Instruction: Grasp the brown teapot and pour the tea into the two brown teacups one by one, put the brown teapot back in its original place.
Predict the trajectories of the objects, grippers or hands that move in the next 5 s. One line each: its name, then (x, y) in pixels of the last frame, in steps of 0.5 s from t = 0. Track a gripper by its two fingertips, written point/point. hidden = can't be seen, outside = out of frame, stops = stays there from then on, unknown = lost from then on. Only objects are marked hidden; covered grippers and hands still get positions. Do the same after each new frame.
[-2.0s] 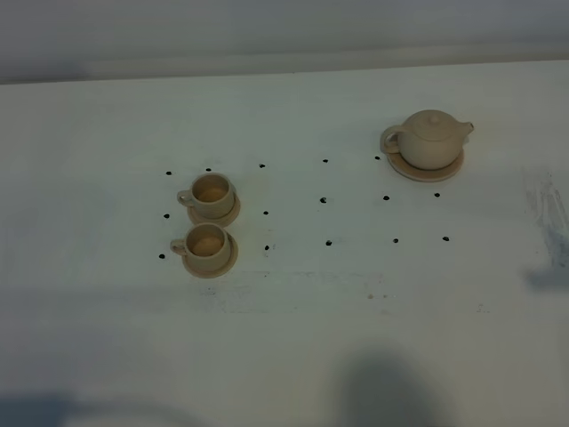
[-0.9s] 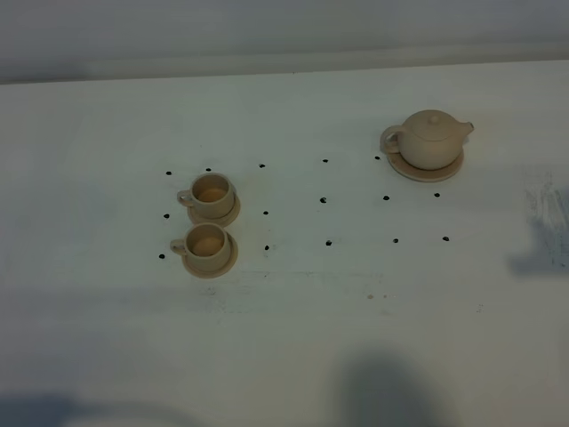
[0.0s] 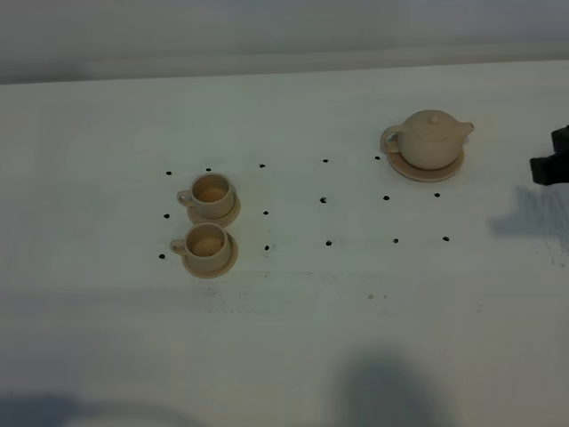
right gripper: outside outside (484, 89)/(464, 79) (439, 110)/(416, 100) (395, 98)/(374, 92) (372, 93)/(355, 91) (369, 104)/(353, 103) (371, 110)/(355, 112) (370, 106)/(354, 108) (384, 113)/(358, 115) (391, 123)/(364, 125)

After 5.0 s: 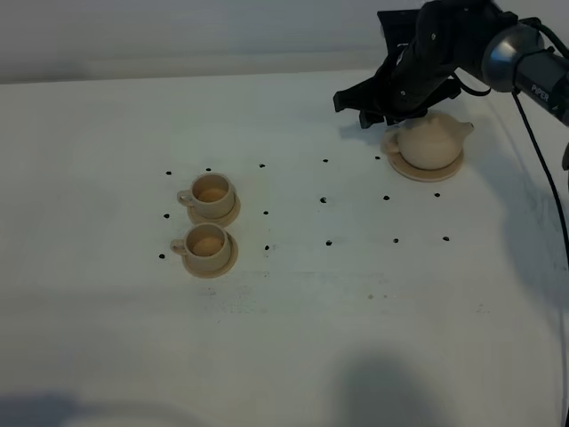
brown teapot: (429, 140) (429, 141) (427, 142) (423, 142) (420, 143) stops
right gripper: (391, 124)/(365, 126) (394, 127)/(366, 131) (395, 134)/(368, 140) (393, 144)/(366, 150) (392, 152)/(367, 159) (391, 144)/(365, 153) (380, 147)/(356, 158) (384, 153)/(361, 165) (388, 159)/(366, 173) (393, 162)/(372, 177) (398, 163)/(380, 179)

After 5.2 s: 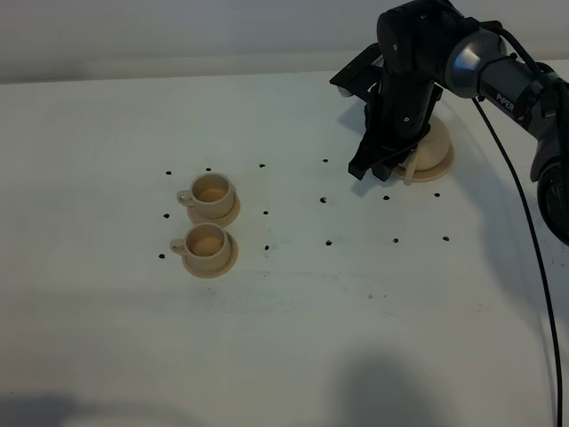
right gripper: (400, 164)/(382, 180) (399, 164)/(381, 180) (397, 166)/(379, 182) (398, 165)/(380, 181) (408, 176)/(391, 194) (426, 170)/(407, 186) (447, 145)/(423, 159) (464, 129)/(435, 140) (461, 149)/(432, 155) (456, 158)/(427, 164) (449, 165)/(421, 171)

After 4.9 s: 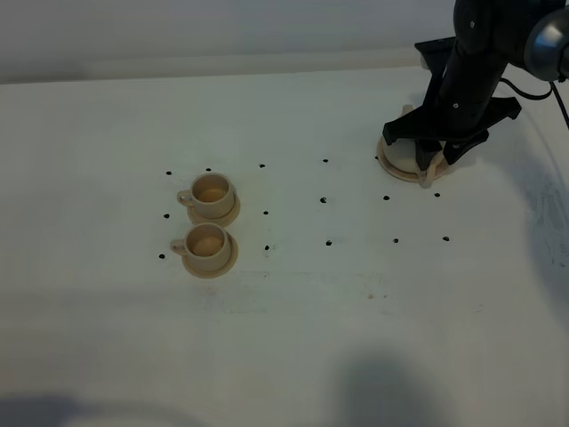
right gripper: (451, 163)/(422, 169) (447, 168)/(420, 175) (445, 172)/(420, 178) (441, 171)/(427, 175) (439, 169)/(425, 172) (440, 166)/(426, 170) (440, 164)/(426, 168) (441, 162)/(427, 166) (445, 161)/(427, 166) stops

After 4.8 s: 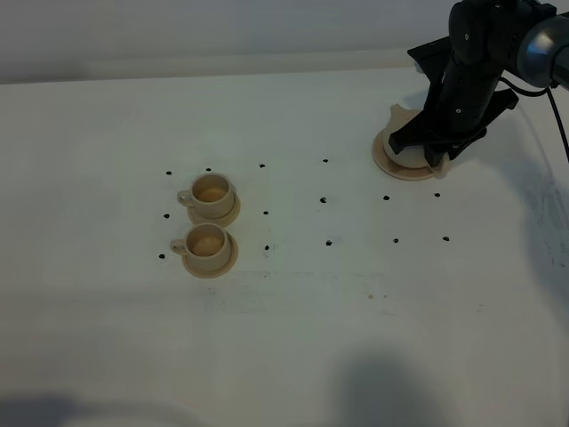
brown teapot: (414, 140) (413, 141) (413, 141) (413, 141) (413, 140) (412, 137) (411, 126) (409, 111) (393, 111) (381, 129) (387, 138)
right gripper: (452, 159)/(433, 166) (446, 162)/(427, 168) (449, 160)/(428, 168) (451, 158)/(430, 168) (449, 157)/(431, 166) (446, 156)/(433, 162) (444, 146)/(432, 152) (442, 133)/(430, 139) (427, 133)/(415, 139) (417, 150)/(405, 156) (425, 161)/(413, 167)

